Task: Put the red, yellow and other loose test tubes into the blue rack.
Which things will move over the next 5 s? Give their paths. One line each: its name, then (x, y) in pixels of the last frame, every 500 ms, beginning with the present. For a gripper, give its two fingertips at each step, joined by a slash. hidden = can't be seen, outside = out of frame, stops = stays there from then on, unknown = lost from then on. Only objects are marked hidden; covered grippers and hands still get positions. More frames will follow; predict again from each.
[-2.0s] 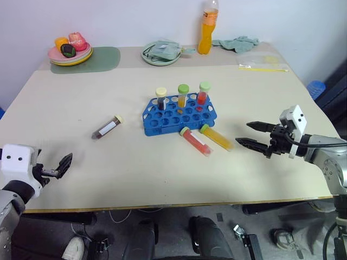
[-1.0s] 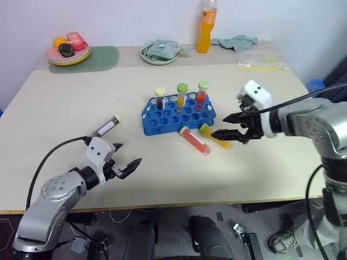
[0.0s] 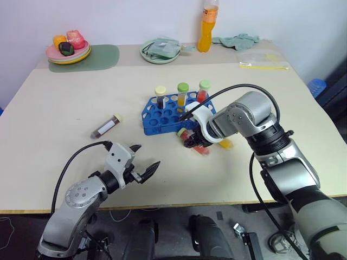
red test tube with light green cap: (194, 142) (199, 121) (205, 100) (208, 94) (207, 96) (206, 101) (204, 108) stops
yellow test tube with green cap: (217, 137) (216, 136) (215, 136) (214, 135) (213, 134) (213, 134) (213, 134) (213, 134) (213, 134) (210, 132) (197, 119)
left gripper: (142, 145)/(160, 161) (145, 141)/(163, 157) (148, 137)/(166, 154) (151, 136)/(169, 153) (152, 136)/(170, 154) (152, 138)/(170, 155) (153, 139)/(171, 157) (160, 142)/(177, 161) (163, 146)/(179, 166) (161, 146)/(178, 165) (155, 141)/(173, 159)
right gripper: (184, 145)/(194, 136) (191, 122)/(202, 117) (199, 99)/(210, 97) (202, 92)/(213, 92) (202, 93)/(213, 93) (201, 92)/(217, 90) (200, 90)/(223, 83) (199, 123)/(213, 107) (202, 133)/(211, 121) (206, 134)/(214, 126) (192, 120)/(201, 114)

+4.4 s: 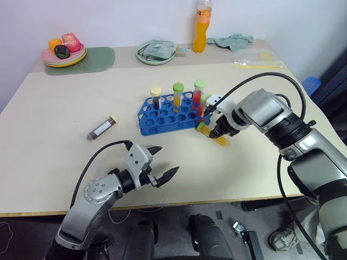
yellow test tube with green cap: (213, 134) (199, 121) (186, 108) (178, 101) (178, 102) (180, 110) (182, 112) (182, 112) (184, 112) (186, 112) (187, 112)
dark brown test tube with cream cap: (102, 128) (102, 128) (102, 128) (102, 128) (102, 128) (102, 128) (102, 128) (107, 125) (131, 113) (154, 101) (166, 101)
left gripper: (162, 147)/(179, 166) (156, 142)/(174, 160) (150, 137)/(169, 154) (148, 134)/(166, 151) (148, 134)/(167, 152) (122, 124)/(140, 137) (81, 103)/(100, 127) (101, 125)/(109, 131) (125, 114)/(134, 118) (148, 103)/(159, 105) (160, 103)/(171, 104)
right gripper: (209, 136)/(216, 129) (195, 123)/(203, 116) (181, 109)/(190, 104) (173, 101)/(183, 97) (174, 104)/(184, 101) (161, 106)/(179, 93) (167, 148)/(177, 124) (165, 157)/(173, 132) (168, 151)/(178, 128) (170, 145)/(182, 125) (172, 142)/(186, 123)

